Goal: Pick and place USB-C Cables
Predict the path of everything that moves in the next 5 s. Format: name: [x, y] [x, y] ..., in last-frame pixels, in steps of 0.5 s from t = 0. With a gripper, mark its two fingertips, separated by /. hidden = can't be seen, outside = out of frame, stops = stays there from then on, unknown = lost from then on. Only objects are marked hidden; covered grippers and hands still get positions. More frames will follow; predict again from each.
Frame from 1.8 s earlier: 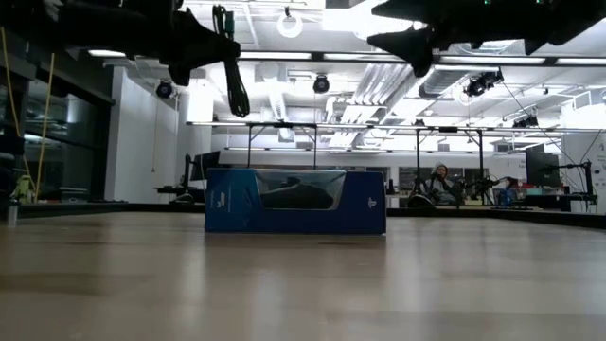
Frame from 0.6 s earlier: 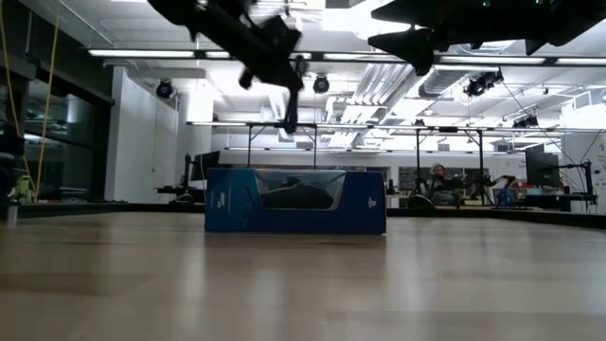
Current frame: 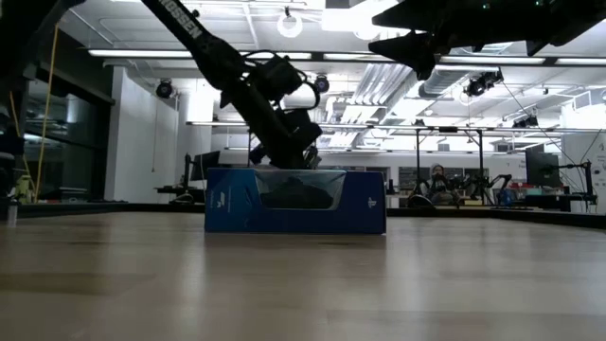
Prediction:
robot's left gripper: [305, 178]/[305, 178] [301, 184]/[304, 184] [294, 181]/[302, 182] [299, 102]/[309, 97] [289, 50]/[293, 35] [255, 9]/outside [252, 10]/outside stops
robot's right gripper: [371, 24]/[368, 48] [371, 24]/[368, 49] [371, 30]/[369, 53] [373, 42]/[370, 63] [373, 41]/[370, 63] [371, 31]/[369, 55] [371, 31]/[369, 56] [371, 31]/[369, 56] outside/[377, 22] [587, 86]/[582, 125] outside

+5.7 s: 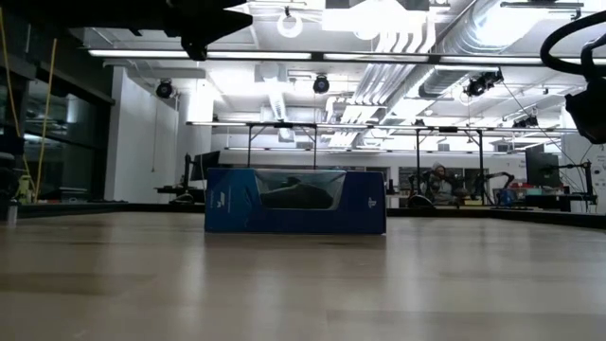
long dark bundled cable: hidden hidden hidden [530, 165] [402, 105] [318, 68] [319, 73] [321, 78] [308, 125] [295, 170] hidden
robot's left gripper: [252, 17]/[248, 0] [252, 18]/[248, 2] [252, 18]/[248, 2] [252, 20]/[248, 2] [251, 28]/[247, 8] [249, 32]/[249, 19] [249, 28]/[249, 16] [249, 28]/[249, 15] stops
robot's right gripper: outside outside outside outside [350, 93]/[350, 93] [316, 42]/[316, 42] [321, 49]/[321, 49] [318, 63]/[318, 63] [293, 117]/[293, 118] [283, 186]/[283, 186] [295, 190]/[295, 190]

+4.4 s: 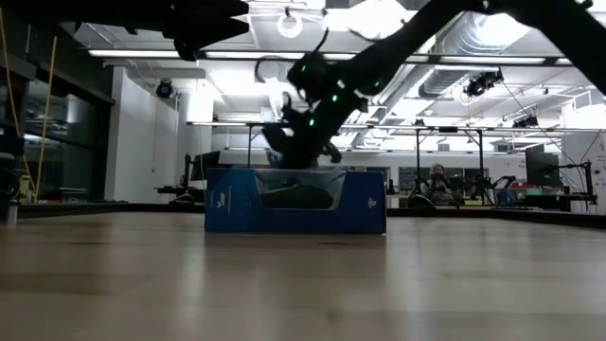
robot's left gripper: [249, 25]/[250, 11] [249, 25]/[250, 11] [249, 25]/[250, 11] [249, 25]/[250, 11] [249, 25]/[250, 11] [249, 25]/[250, 11] [249, 25]/[249, 11] [249, 26]/[249, 13] [246, 43]/[246, 31] [229, 29]/[226, 14] [231, 30]/[228, 16]
robot's right gripper: [280, 176]/[280, 176] [294, 189]/[294, 189] [293, 192]/[298, 192] [292, 192]/[299, 192] [289, 192]/[302, 192] [287, 192]/[303, 193] [288, 186]/[303, 186] [298, 151]/[311, 151] [337, 148]/[343, 144] [392, 135]/[395, 132] [391, 17]/[383, 36]

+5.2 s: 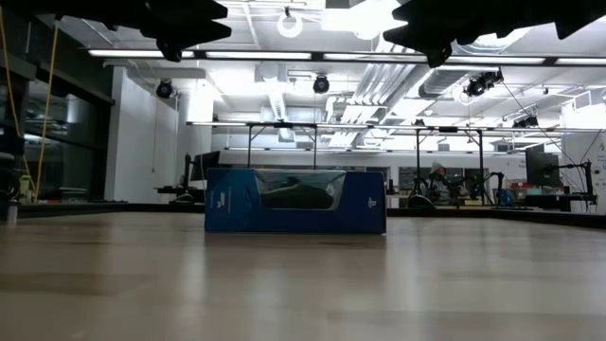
robot's left gripper: [231, 30]/[228, 16] [231, 26]/[229, 12] [231, 27]/[229, 12] [231, 27]/[229, 12] [231, 27]/[229, 13] [231, 27]/[229, 13] [229, 38]/[227, 21] [154, 97]/[155, 82] outside outside outside
robot's right gripper: [393, 18]/[385, 37] [392, 20]/[384, 39] [390, 23]/[383, 40] [386, 34]/[385, 35] [386, 28]/[386, 28] [386, 30]/[386, 30] [385, 31]/[385, 31] stops

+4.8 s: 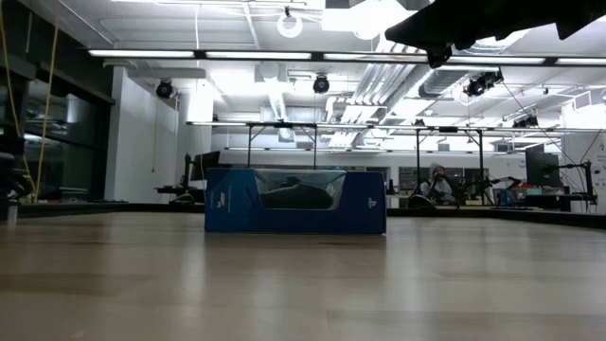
black coiled cable with red strap: hidden hidden hidden [99, 69] [246, 16] [260, 30] [262, 28] [273, 28] [296, 43] stops
robot's left gripper: outside outside outside [112, 61]/[112, 61] [288, 13]/[288, 12] [272, 33]/[272, 32] [272, 32]/[272, 31] [281, 34]/[281, 33] [307, 45]/[307, 44] [313, 42]/[313, 41] [313, 45]/[313, 39]
robot's right gripper: [386, 36]/[386, 36] [387, 36]/[387, 36] [387, 37]/[387, 37] [387, 38]/[387, 38] [387, 35]/[387, 35] [386, 32]/[386, 32] [383, 34]/[383, 34] [339, 11]/[337, 29] outside/[289, 33] [278, 7]/[287, 35] [283, 21]/[284, 24]

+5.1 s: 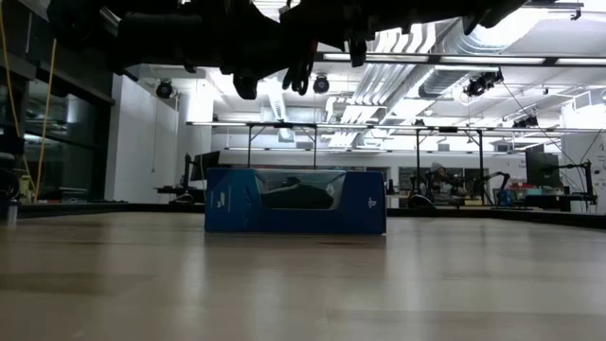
black coiled cable with red strap: [300, 46] [351, 63] [378, 70] [385, 79] [326, 109] hidden hidden hidden hidden hidden hidden
robot's left gripper: [313, 49]/[313, 40] [268, 51]/[266, 34] [227, 35]/[219, 16] [227, 36]/[219, 17] [227, 34]/[219, 15] stops
robot's right gripper: [283, 23]/[285, 28] [330, 52]/[331, 54] [381, 53]/[381, 56] [373, 66]/[374, 68] [304, 104]/[306, 104] [293, 170]/[296, 171] [298, 191]/[300, 191] [297, 192]/[303, 193] [297, 192]/[302, 193] [289, 192]/[307, 193] [294, 149]/[312, 151]

